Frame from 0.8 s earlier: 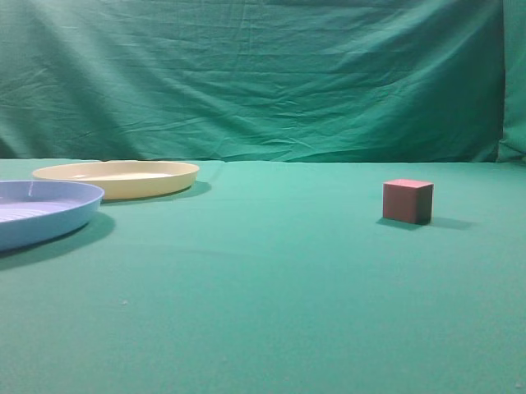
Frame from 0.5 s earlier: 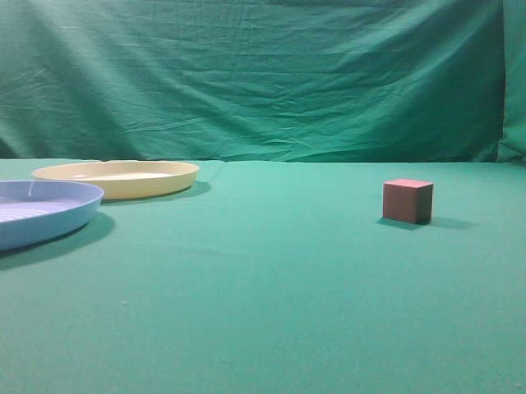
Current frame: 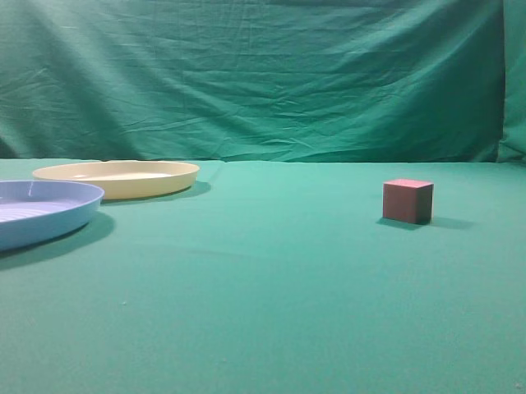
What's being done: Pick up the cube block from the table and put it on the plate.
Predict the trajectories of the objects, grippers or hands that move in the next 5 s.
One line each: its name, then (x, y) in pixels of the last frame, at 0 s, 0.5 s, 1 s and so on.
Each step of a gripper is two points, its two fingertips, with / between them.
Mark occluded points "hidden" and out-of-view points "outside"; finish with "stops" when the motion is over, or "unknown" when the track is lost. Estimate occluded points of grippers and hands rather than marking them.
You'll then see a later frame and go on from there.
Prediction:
red-brown cube block: (408, 201) (408, 201) (408, 201) (408, 201) (408, 201) (408, 201) (408, 201) (404, 192) (261, 67) (194, 121) (127, 176)
robot's right gripper: outside outside outside outside (495, 73)/(495, 73) (408, 142)/(442, 137) (394, 201)/(436, 190) (405, 214)/(422, 208) (240, 79)/(257, 78) (119, 144)/(136, 141) (104, 174)/(149, 162)

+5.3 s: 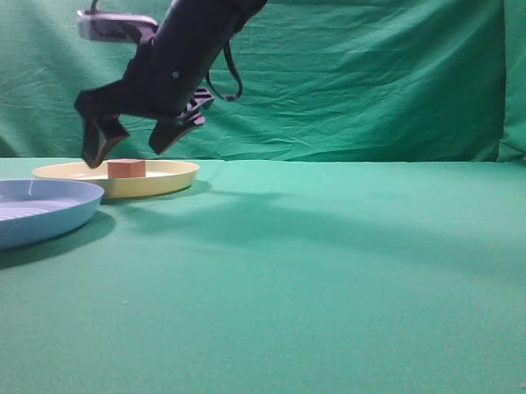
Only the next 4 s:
robot's right gripper: (103, 150)/(148, 140) outside outside outside stops

